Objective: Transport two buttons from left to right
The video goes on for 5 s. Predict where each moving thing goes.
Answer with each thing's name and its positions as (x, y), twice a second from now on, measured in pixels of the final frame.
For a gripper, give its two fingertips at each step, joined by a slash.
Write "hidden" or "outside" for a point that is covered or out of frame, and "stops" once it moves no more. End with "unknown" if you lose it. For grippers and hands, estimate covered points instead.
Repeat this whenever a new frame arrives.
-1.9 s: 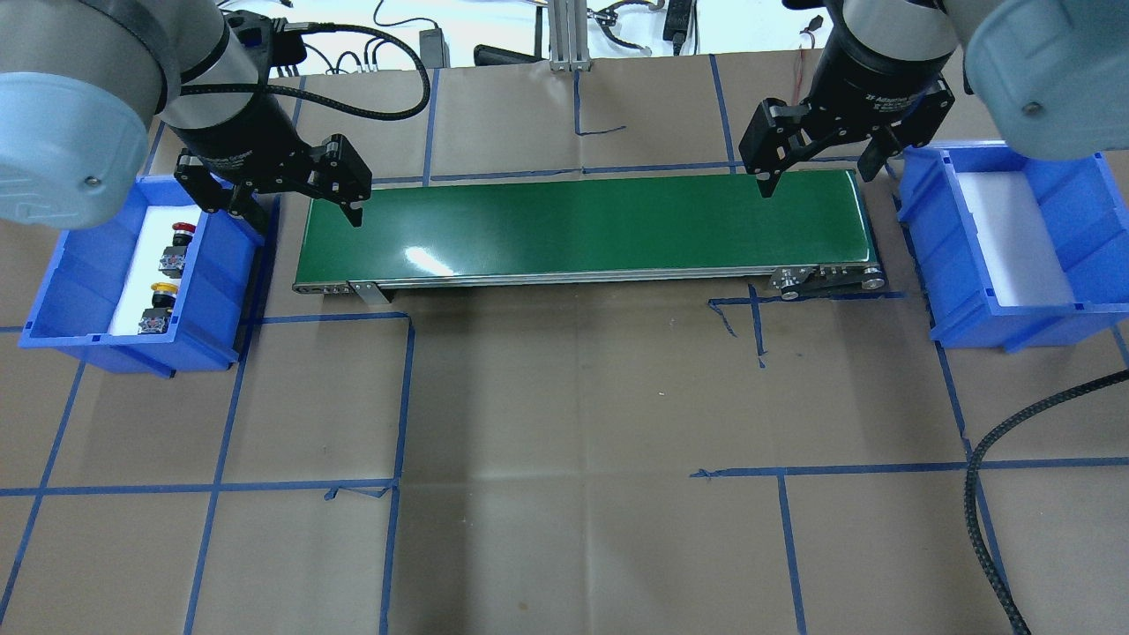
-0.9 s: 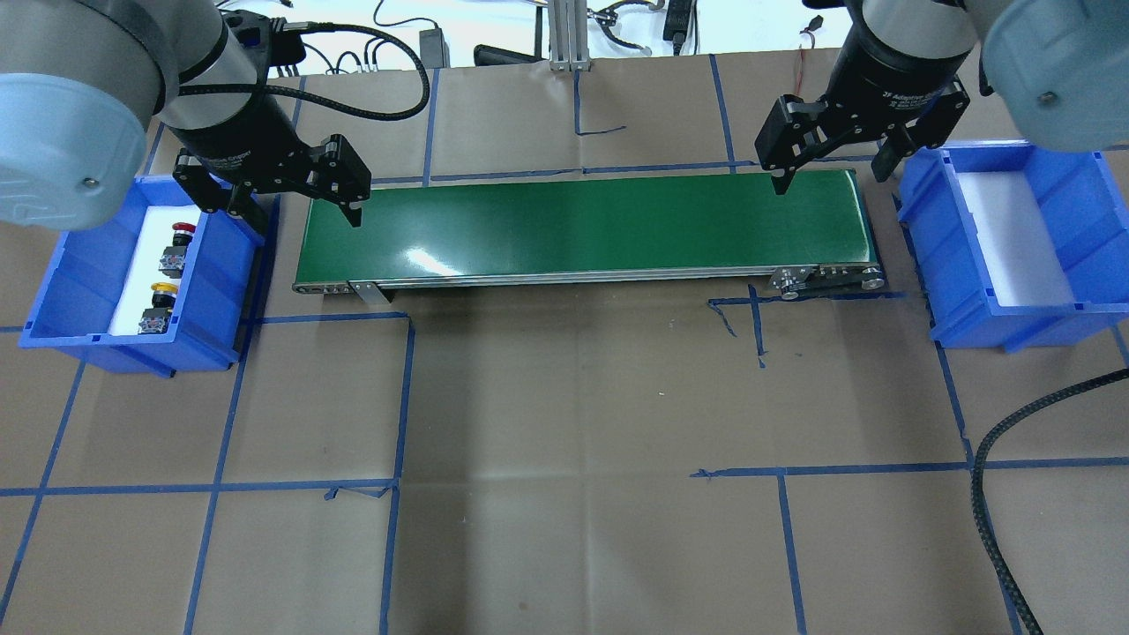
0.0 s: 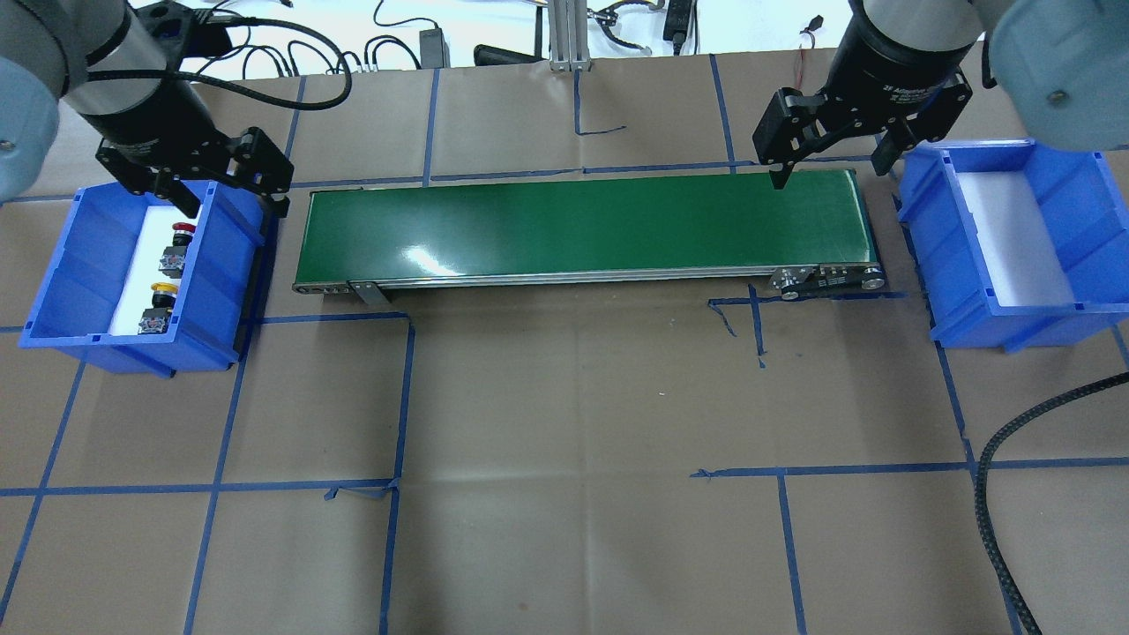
yellow-capped push button: (159, 309) (159, 309) (159, 309) (159, 309) (159, 309) (159, 309) (159, 309) (157, 308) (146, 296) (127, 264) (108, 232)
robot's left gripper: (200, 212)/(282, 211) (68, 238)/(145, 236) (12, 248)/(88, 244) (49, 276)/(119, 272) (95, 300)/(158, 296) (118, 303)/(178, 299) (134, 308)/(191, 305) (146, 314)/(189, 311) (141, 298)/(167, 297) (91, 268)/(120, 267) (79, 232)/(110, 231)

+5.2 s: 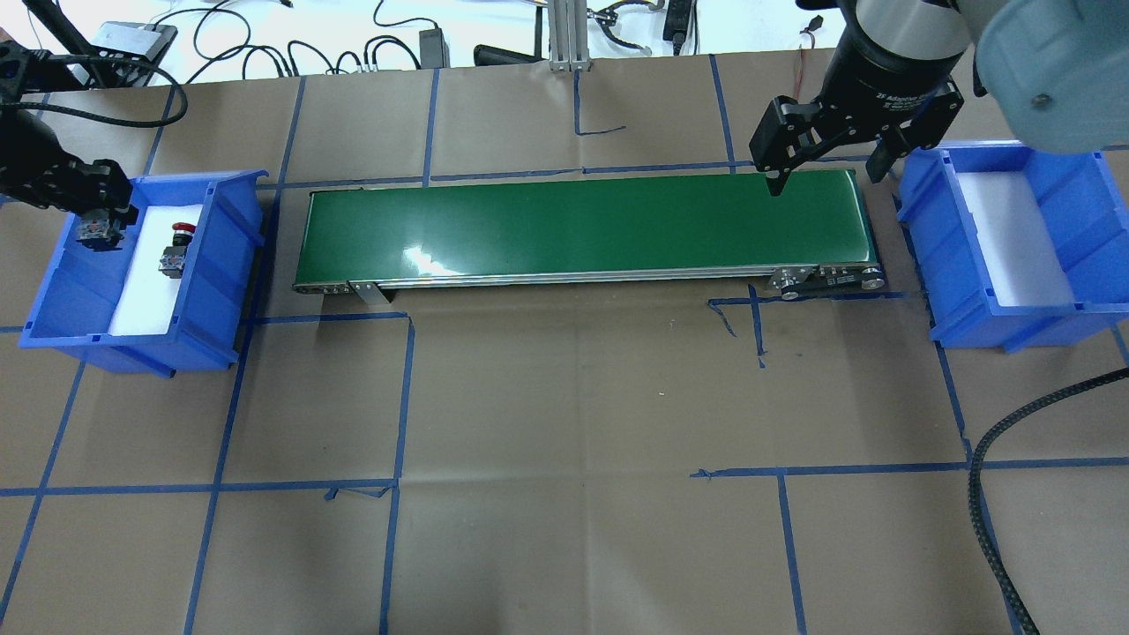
yellow-capped push button: (102, 222) (254, 214) (350, 217) (392, 229) (402, 231) (414, 229) (429, 228) (445, 228) (461, 226) (474, 226) (490, 224)
robot's left gripper: (102, 218)/(133, 218) (247, 198)/(278, 196) (361, 215)/(391, 212) (382, 230)/(409, 228) (377, 222)/(412, 220) (347, 198)/(412, 194) (290, 143)/(366, 139) (221, 125)/(296, 123) (94, 147)/(165, 149) (70, 171)/(135, 170) (103, 194)/(163, 193)

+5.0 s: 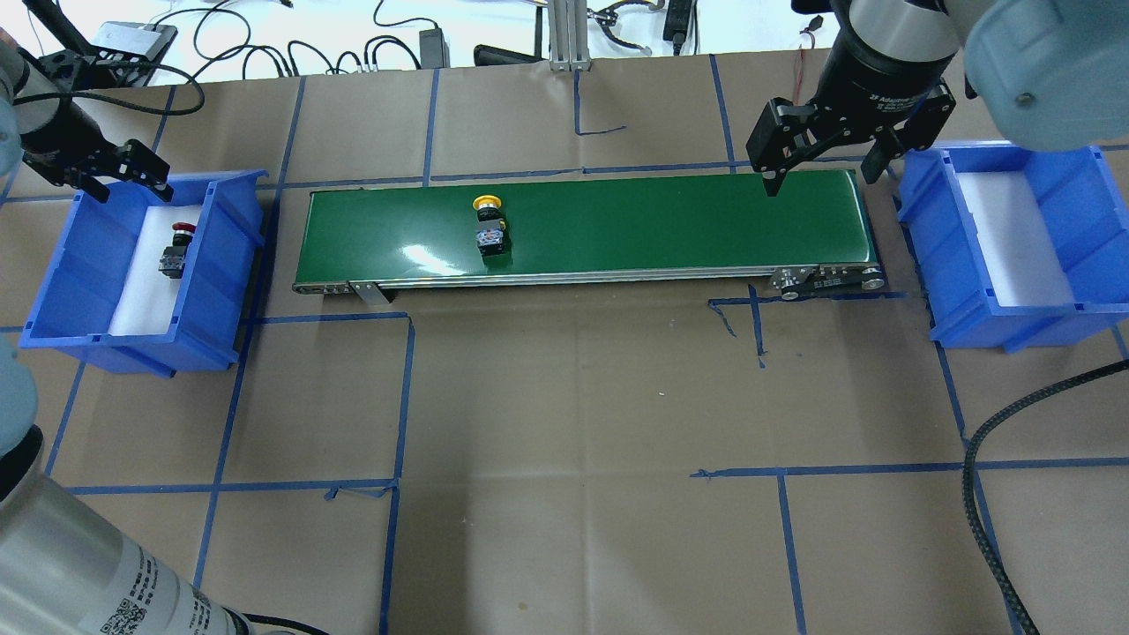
yellow-capped push button: (490, 224) (505, 224) (519, 224) (533, 222) (548, 222) (562, 220) (576, 220) (593, 220) (609, 219) (625, 219) (642, 218)
red-capped push button: (176, 249) (176, 249) (176, 249) (175, 248) (153, 234) (110, 202) (117, 165) (210, 148) (307, 154) (336, 194) (348, 208)
robot's left gripper: (104, 195)/(164, 194) (142, 233)/(199, 232) (163, 253)/(214, 252) (173, 249)/(199, 248) (152, 233)/(177, 232) (103, 201)/(131, 200) (108, 161)/(138, 159) (211, 139)/(242, 137) (302, 153)/(332, 151) (331, 195)/(359, 193) (339, 208)/(366, 206)
robot's right gripper: (772, 188)/(862, 177) (771, 186)/(861, 175) (770, 186)/(860, 175) (768, 186)/(857, 175) (766, 186)/(855, 176) (766, 187)/(855, 176) (766, 189)/(855, 178) (767, 187)/(856, 177) (761, 189)/(847, 179) (758, 185)/(843, 176) (746, 163)/(826, 153)

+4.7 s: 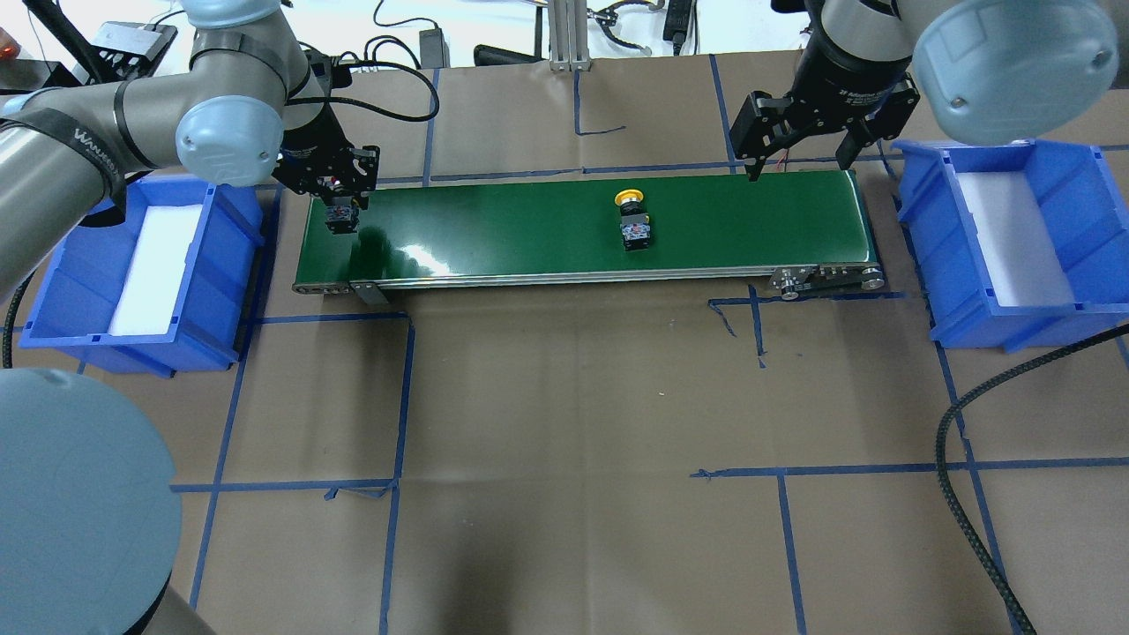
yellow-capped push button: (633, 219) (649, 218) (664, 217) (682, 217) (697, 215) (719, 214) (742, 213) (784, 203) (893, 165) (1013, 161) (1016, 213)
red-capped push button: (342, 206) (352, 210) (363, 212) (379, 214) (395, 214) (410, 213) (426, 212) (441, 212) (458, 212) (474, 210) (490, 209)
robot's left gripper: (335, 204)/(362, 202) (342, 210)/(369, 208) (352, 211)/(379, 208) (329, 183)/(386, 178) (304, 158)/(373, 151) (271, 161)/(350, 154) (277, 191)/(361, 187) (267, 198)/(354, 195) (264, 208)/(351, 205) stops
robot's right gripper: (754, 174)/(837, 164) (736, 161)/(813, 153) (719, 162)/(789, 154) (692, 170)/(758, 168) (701, 190)/(765, 186) (701, 206)/(763, 202) (711, 221)/(770, 215) (754, 214)/(783, 209) (870, 168)/(904, 166) (996, 159)/(1033, 158) (1014, 219)/(1047, 219)

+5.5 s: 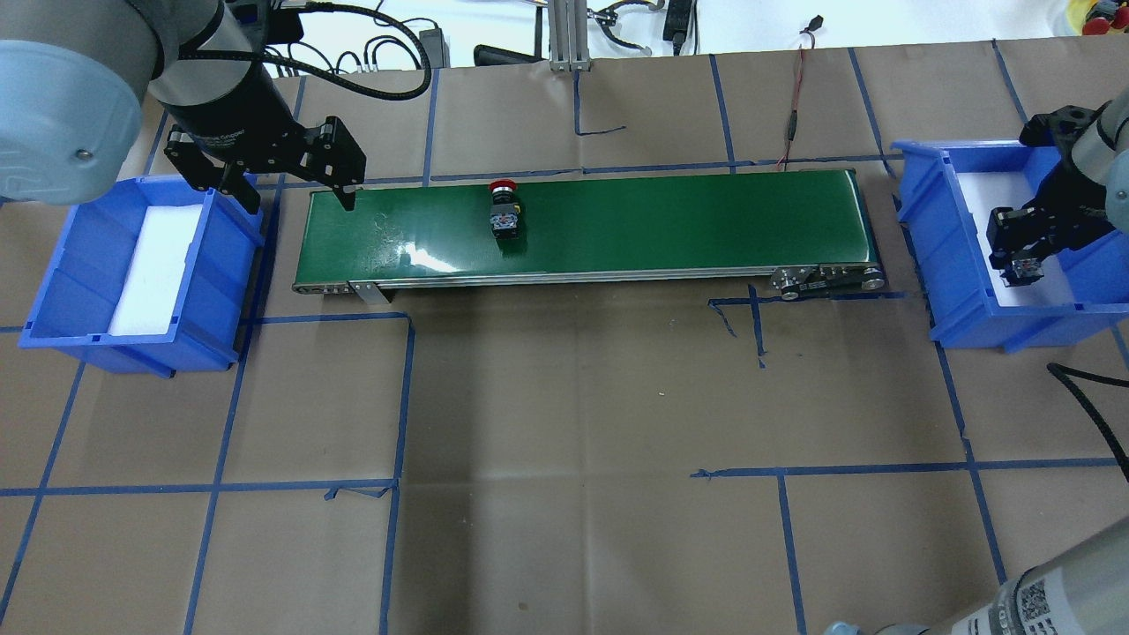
red-capped push button: (505, 208) (520, 208) (536, 206) (553, 206) (570, 205) (587, 205) (605, 203) (622, 203) (637, 201) (654, 201) (670, 200)
robot's right gripper: (998, 259)/(1030, 259) (994, 282)/(1025, 283) (980, 278)/(1043, 280) (1002, 252)/(1074, 253) (1011, 190)/(1094, 196) (890, 145)/(976, 144) (784, 145)/(867, 135) (759, 153)/(840, 145) (756, 169)/(834, 162) (753, 169)/(829, 163) (742, 169)/(812, 163)

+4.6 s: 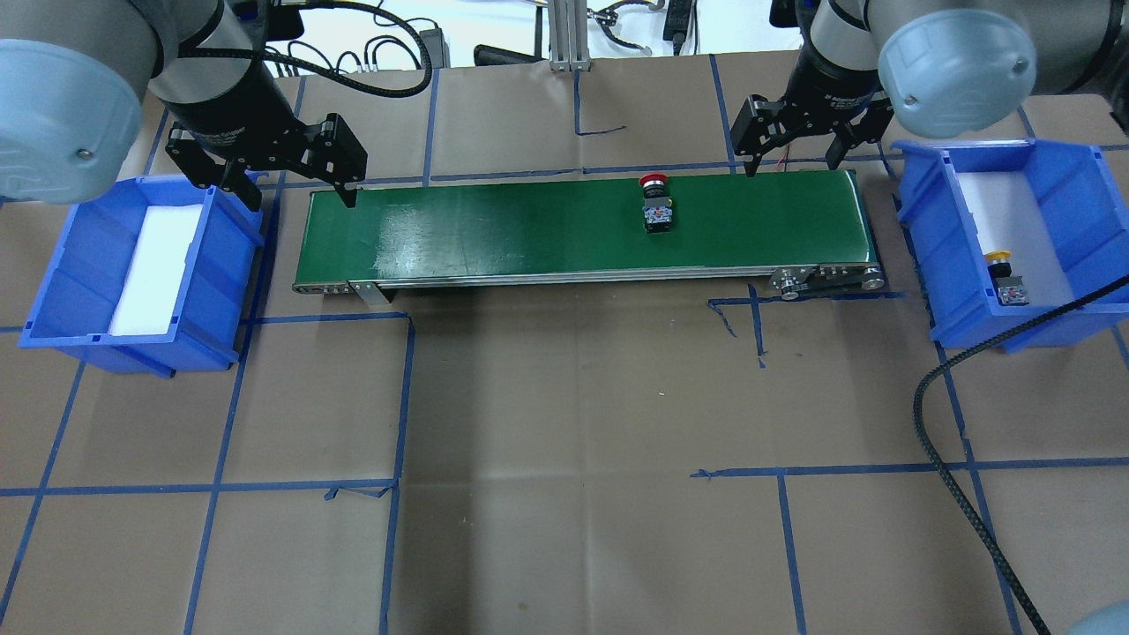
red-capped push button: (656, 201) (672, 200) (689, 199) (703, 199) (718, 199) (734, 199) (791, 174) (888, 136) (1012, 124) (1033, 164) (1011, 201)
robot's left gripper: (263, 204)/(350, 200) (263, 204)/(350, 200) (263, 204)/(350, 199) (263, 204)/(350, 199) (259, 204)/(345, 198) (243, 200)/(328, 192) (247, 200)/(333, 189) stops
robot's right gripper: (752, 169)/(827, 162) (741, 170)/(810, 165) (732, 174)/(799, 169) (714, 174)/(779, 176) (708, 188)/(771, 192) (709, 199)/(763, 202) (751, 190)/(779, 189) (866, 131)/(899, 130) (1005, 122)/(1039, 120) (1012, 159)/(1042, 158) (988, 203)/(1015, 201)

